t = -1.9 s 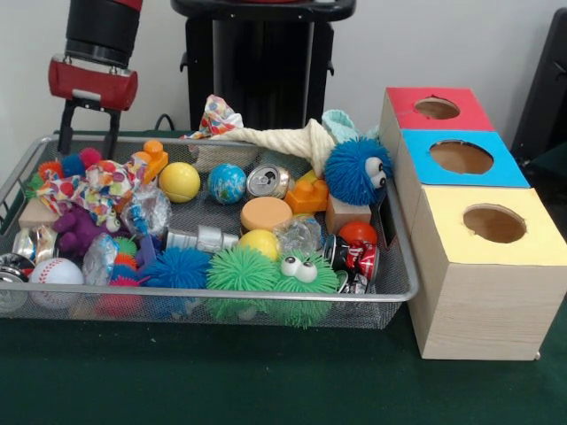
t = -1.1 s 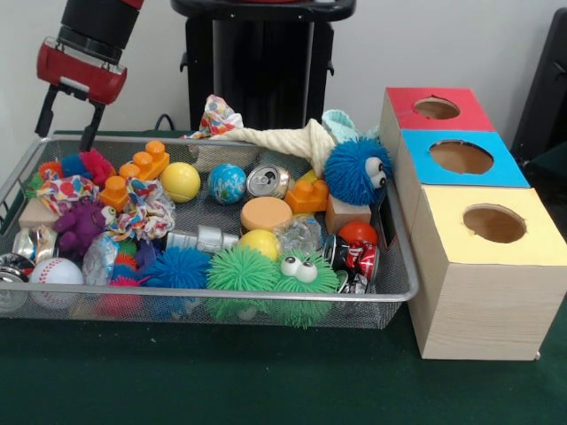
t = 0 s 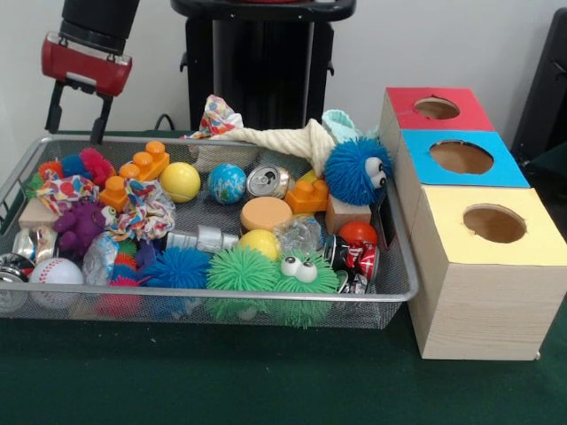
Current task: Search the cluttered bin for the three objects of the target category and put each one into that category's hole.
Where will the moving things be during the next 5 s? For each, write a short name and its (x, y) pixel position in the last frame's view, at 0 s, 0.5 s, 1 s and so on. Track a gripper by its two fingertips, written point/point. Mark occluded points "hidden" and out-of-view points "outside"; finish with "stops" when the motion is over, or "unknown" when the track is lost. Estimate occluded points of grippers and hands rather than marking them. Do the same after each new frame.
crumpled polka-dot paper: (67, 192) (67, 192) (70, 195) (74, 197) (76, 199) (82, 198) (118, 186) (165, 174) (195, 170) (228, 165) (271, 158)
multicolored spiky caterpillar toy: (70, 173) (70, 173) (70, 175) (70, 177) (70, 178) (71, 178) (76, 178) (80, 179) stops
long orange building block: (135, 174) (135, 174) (138, 175) (140, 176) (140, 176) (146, 175) (181, 181) (222, 188) (234, 186) (244, 185) (247, 185)
purple spiky toy: (83, 228) (83, 228) (83, 228) (83, 228) (83, 227) (85, 225) (94, 219) (100, 214) stops
mini soccer ball: hidden hidden (135, 175) (135, 175) hidden hidden (142, 178) (150, 182) stops
gripper: (82, 138)/(49, 129) (72, 163)/(41, 153) (77, 190)/(47, 179) (98, 206)/(68, 198) (94, 208)/(70, 202) (82, 205)/(82, 205) (117, 190)/(117, 190) (169, 171)/(169, 171) (195, 167)/(195, 167) (220, 164)/(220, 164) (259, 156)/(259, 156)

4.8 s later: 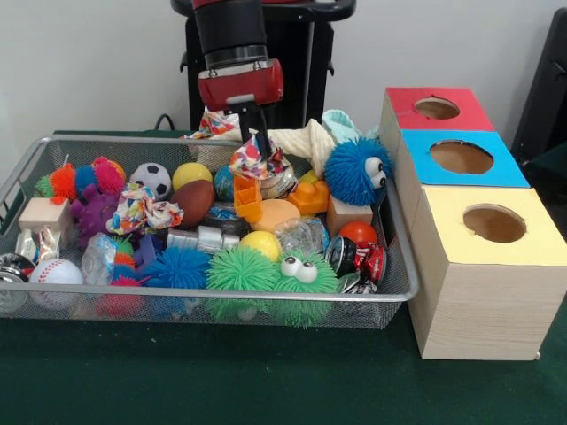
crumpled polka-dot paper: (258, 159) (300, 154) (322, 174) (320, 182) stops
long orange building block: (247, 185) (247, 184) (247, 184) (225, 186) (198, 190) (197, 193) (203, 193) stops
gripper: (250, 158)/(250, 158) (299, 153)/(299, 153) (331, 152)/(303, 159) (288, 164)/(261, 168) (199, 166)/(170, 166) (157, 162)/(126, 160) (112, 148)/(82, 143) (80, 151)/(50, 143) (64, 169)/(35, 160) (66, 187)/(36, 180) (65, 202)/(35, 196)

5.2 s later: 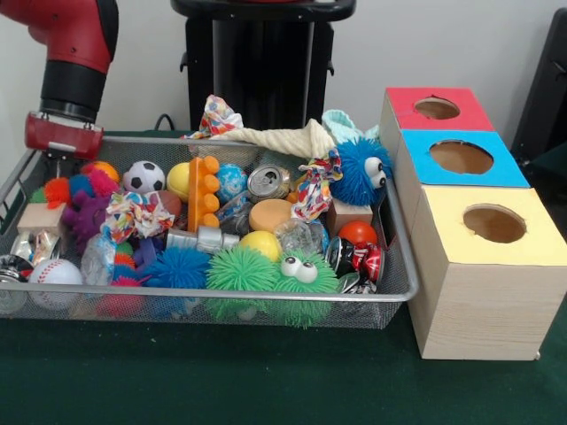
multicolored spiky caterpillar toy: (76, 187) (76, 187) (112, 184) (137, 180) (165, 178) (194, 182) (214, 180) (208, 176) (229, 191) (224, 194) (205, 195)
small tan plush animal: hidden hidden hidden hidden hidden (207, 166) hidden (136, 189) stops
long orange building block: (203, 193) (203, 193) (208, 195) (217, 196) (222, 196) (225, 197) (229, 197) (223, 198) stops
crumpled polka-dot paper: (137, 213) (137, 213) (140, 219) (147, 229) (150, 233) (146, 229) stops
purple spiky toy: (90, 217) (90, 217) (110, 215) (131, 213) (141, 208) (136, 205) (95, 212) stops
mini soccer ball: (144, 180) (144, 180) (166, 180) (179, 180) (184, 180) hidden (171, 181) stops
mini basketball: (100, 180) (100, 180) (125, 176) hidden (103, 183) (72, 182) (68, 178) stops
blue globe ball: (229, 182) (229, 182) (246, 182) (258, 183) (260, 183) (259, 183) (256, 183) stops
gripper: (57, 202)/(42, 199) (52, 198)/(52, 198) (90, 187)/(90, 187) (125, 179)/(124, 179) (160, 171)/(160, 171) (195, 168)/(195, 168) (221, 162)/(221, 162) (243, 167)/(243, 167) (251, 171)/(251, 171) (240, 182)/(240, 182) (222, 178)/(196, 188)

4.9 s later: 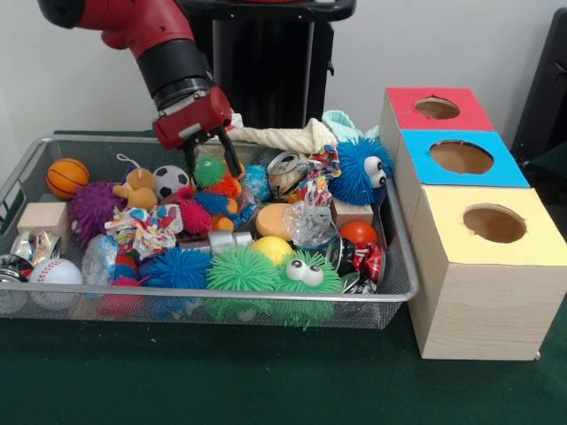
small tan plush animal: (137, 189) (137, 190) (116, 188) (110, 186) (129, 189) (138, 191) stops
purple spiky toy: (97, 212) (96, 212) (87, 214) (85, 214) (91, 212) stops
gripper: (232, 178)/(207, 189) (183, 182)/(157, 189) (152, 184)/(125, 188) (147, 177)/(117, 181) (158, 142)/(129, 146) (142, 116)/(111, 119) (99, 120)/(68, 120) (89, 140)/(60, 138) (105, 145)/(75, 144) (116, 146)/(86, 146) (118, 150)/(89, 150)

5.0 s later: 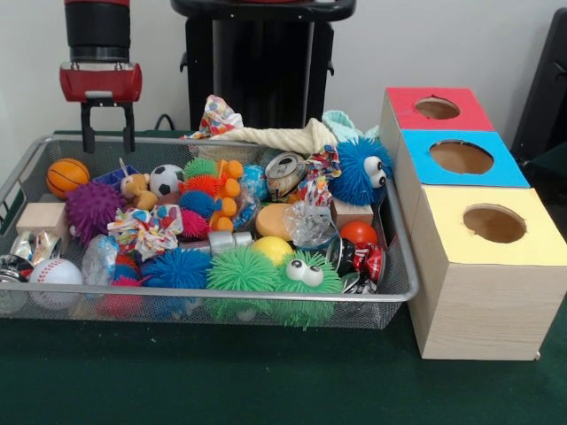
small tan plush animal: (138, 191) (138, 191) (138, 191) (138, 191) (138, 193) (136, 197) (135, 201) (144, 192) (155, 141) (174, 82) (216, 56)
gripper: (118, 150)/(89, 150) (113, 164)/(85, 163) (122, 171)/(95, 171) (140, 175)/(112, 176) (146, 182)/(118, 183) (138, 197)/(111, 198) (129, 208)/(121, 208) (137, 201)/(133, 201) (150, 148)/(145, 148) (165, 70)/(160, 70) (208, 49)/(203, 49)

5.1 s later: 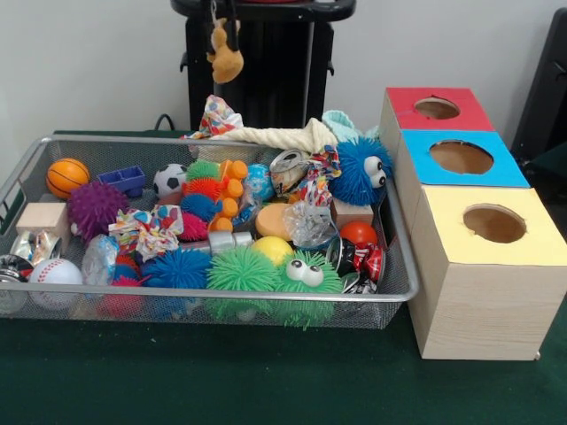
small tan plush animal: (225, 53) (274, 57) (316, 63) (337, 62) (352, 75) (349, 93) (358, 93) (375, 77) (384, 68) (385, 63) (386, 40)
gripper: (220, 48)/(214, 48) (270, 53)/(265, 54) (309, 59)/(303, 60) (333, 56)/(329, 57) (346, 71)/(342, 71) (343, 92)/(339, 92) (347, 91)/(342, 91) (372, 75)/(368, 75) (378, 64)/(374, 64) (379, 63)/(375, 63) (386, 28)/(382, 29)

